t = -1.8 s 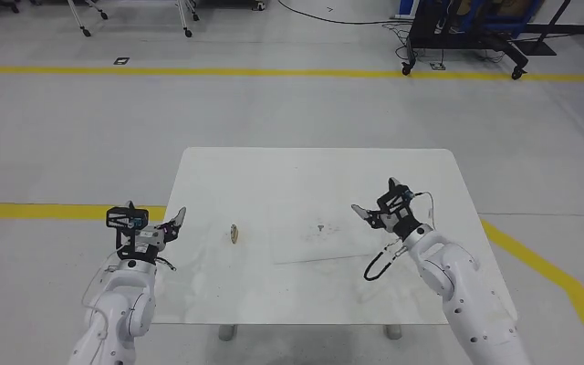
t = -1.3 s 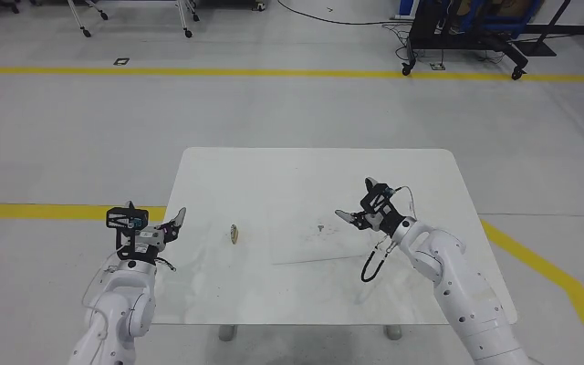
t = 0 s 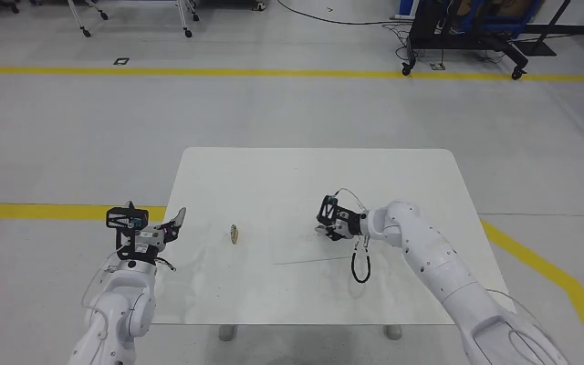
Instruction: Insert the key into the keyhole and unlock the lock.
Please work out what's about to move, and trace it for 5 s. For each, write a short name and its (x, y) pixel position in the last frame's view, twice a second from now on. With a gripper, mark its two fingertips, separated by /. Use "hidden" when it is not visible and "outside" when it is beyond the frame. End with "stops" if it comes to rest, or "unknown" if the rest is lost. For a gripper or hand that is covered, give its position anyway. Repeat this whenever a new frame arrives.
small metal key: (320, 228) (321, 226) (321, 222) (317, 213) (313, 212) (311, 187) (310, 182) (310, 182) (306, 185) (300, 189) (295, 195)
robot's left gripper: (131, 204)/(190, 210) (131, 204)/(190, 210) (131, 204)/(190, 210) (131, 204)/(190, 210) (131, 204)/(190, 210) (131, 204)/(190, 210) (169, 199)/(213, 214) (270, 206)/(274, 215) (276, 192)/(274, 196) (279, 195)/(281, 207) (289, 198)/(292, 203)
robot's right gripper: (315, 232)/(319, 219) (319, 223)/(319, 223) (319, 223)/(319, 222) (312, 211)/(312, 211) (311, 209)/(311, 209) (312, 176)/(313, 176) (312, 176)/(312, 176) (312, 176)/(312, 176) (310, 178)/(310, 178) (302, 183)/(302, 182) (293, 190)/(293, 190)

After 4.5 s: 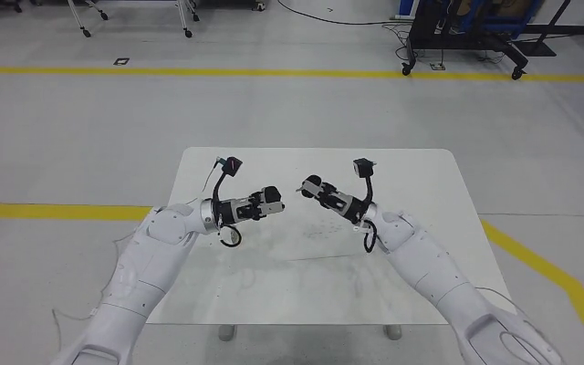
small metal key: (300, 189) (295, 195) (291, 200) (290, 202) (290, 202) (289, 202) (289, 201) (287, 211) (286, 219) stops
robot's left gripper: (279, 195)/(281, 207) (289, 198)/(292, 203) (291, 198)/(293, 201) (292, 198)/(293, 199) (293, 200)/(293, 201) (292, 201)/(292, 201) (290, 201)/(290, 201) (289, 209)/(289, 210) (284, 223)/(285, 224) stops
robot's right gripper: (302, 183)/(302, 182) (293, 190)/(293, 190) (291, 193)/(291, 193) (290, 195)/(290, 195) (290, 196)/(290, 196) (290, 196)/(290, 196) (292, 197)/(291, 192) (297, 208)/(297, 197) (293, 221)/(293, 209) (288, 222)/(288, 217) (288, 223)/(288, 223)

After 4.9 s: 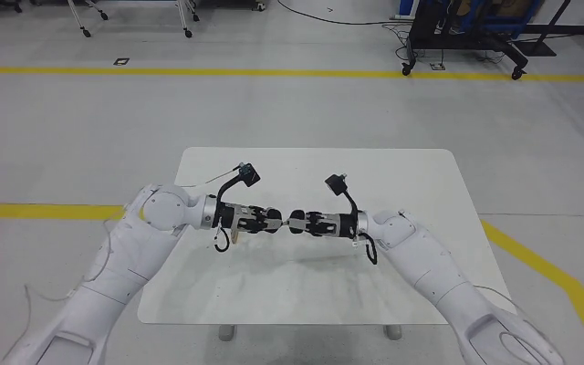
small metal key: (286, 223) (291, 210) (315, 185) (329, 171) stops
brass padlock: (234, 234) (234, 234) (234, 234) (234, 234) (234, 234) (234, 234) (239, 232) (245, 231) (249, 230) (247, 229) (257, 199)
robot's left gripper: (283, 224)/(284, 224) (270, 209)/(277, 223) (205, 201)/(235, 231) (216, 227)/(242, 253) (227, 227)/(241, 239) (230, 228)/(241, 237) (236, 229)/(237, 230) (237, 230)/(237, 230) (250, 224)/(251, 224) (248, 223)/(249, 223) (259, 196)/(259, 195)
robot's right gripper: (287, 222)/(287, 222) (290, 219)/(290, 219) (319, 187)/(319, 187) (334, 173)/(334, 173) stops

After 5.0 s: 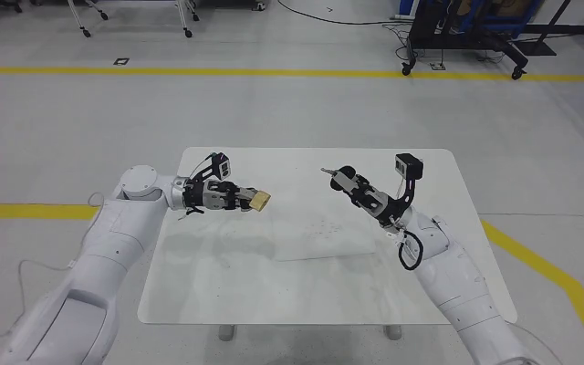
small metal key: (328, 171) (305, 161) (297, 165) (290, 168) (285, 171) (293, 170) (296, 174) (294, 192) (293, 203) stops
brass padlock: (257, 199) (273, 192) (269, 192) (266, 192) (264, 192) (272, 189) (278, 192) (280, 200) (280, 203) stops
robot's left gripper: (259, 196)/(259, 195) (276, 190)/(276, 190) (281, 191)/(281, 190) (275, 182)/(275, 182) (276, 183)/(276, 183) (288, 183)/(288, 183) (287, 183)/(287, 183) (287, 200)/(287, 200) stops
robot's right gripper: (334, 173)/(334, 173) (310, 162)/(310, 162) (286, 173)/(286, 173) (290, 173)/(290, 173) (290, 172)/(290, 172) (302, 170)/(302, 169) (298, 176)/(298, 175) (294, 195)/(294, 194) (293, 205)/(293, 205) stops

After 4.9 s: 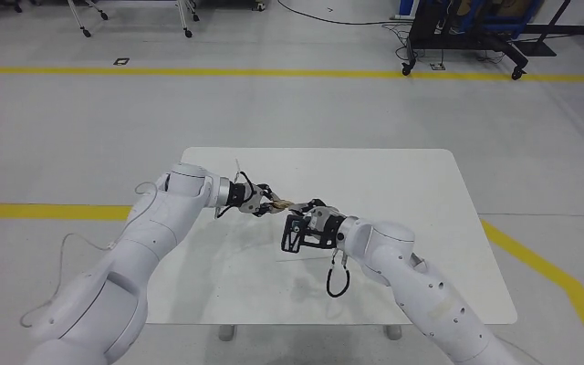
small metal key: (292, 206) (293, 207) (292, 207) (291, 208) (289, 213) (288, 214) (288, 214) (288, 214) (289, 212) (292, 203) (291, 181)
brass padlock: (280, 204) (281, 204) (281, 204) (281, 205) (281, 208) (281, 209) (281, 210) (281, 210) (281, 209) (282, 199) (283, 176)
robot's left gripper: (287, 203)/(287, 202) (287, 203)/(287, 202) (287, 204)/(287, 203) (286, 205)/(287, 204) (286, 206)/(286, 205) (286, 208)/(286, 208) (286, 209)/(286, 208) (286, 209)/(286, 208) (286, 209)/(286, 208) (287, 199)/(288, 198) (287, 166)/(287, 166)
robot's right gripper: (292, 207)/(293, 207) (295, 209)/(295, 208) (295, 208)/(295, 207) (294, 208)/(294, 208) (292, 214)/(292, 214) (291, 215)/(291, 214) (291, 213)/(291, 212) (291, 214)/(291, 214) (289, 213)/(290, 213) (289, 233)/(298, 187) (280, 221)/(302, 169)

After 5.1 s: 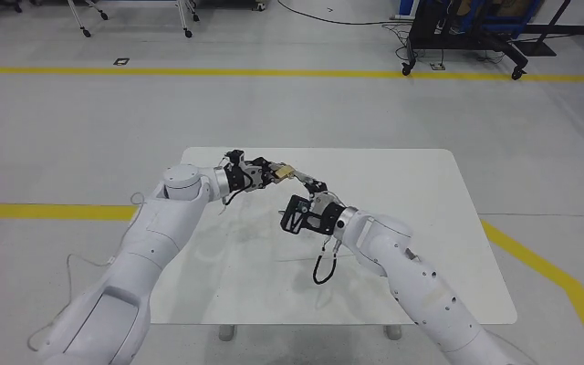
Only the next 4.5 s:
small metal key: (290, 176) (288, 179) (289, 181) (291, 182) (295, 178) (298, 176) (296, 183) (300, 190) (314, 206) (309, 222)
brass padlock: (283, 172) (281, 174) (282, 176) (283, 177) (285, 172) (288, 170) (288, 174) (292, 181) (307, 196) (304, 211)
robot's left gripper: (286, 166)/(286, 166) (286, 169)/(286, 169) (285, 171)/(285, 171) (286, 173)/(286, 173) (287, 165)/(287, 165) (286, 163)/(286, 163) (286, 164)/(286, 164) (288, 166)/(288, 166) (308, 185)/(309, 184) (302, 205)/(303, 205)
robot's right gripper: (280, 215)/(301, 169) (282, 192)/(293, 172) (286, 189)/(293, 177) (290, 182)/(290, 182) (296, 175)/(296, 175) (298, 174)/(298, 174) (293, 179)/(305, 164) (295, 185)/(317, 158) (304, 195)/(344, 151) (304, 195)/(344, 151)

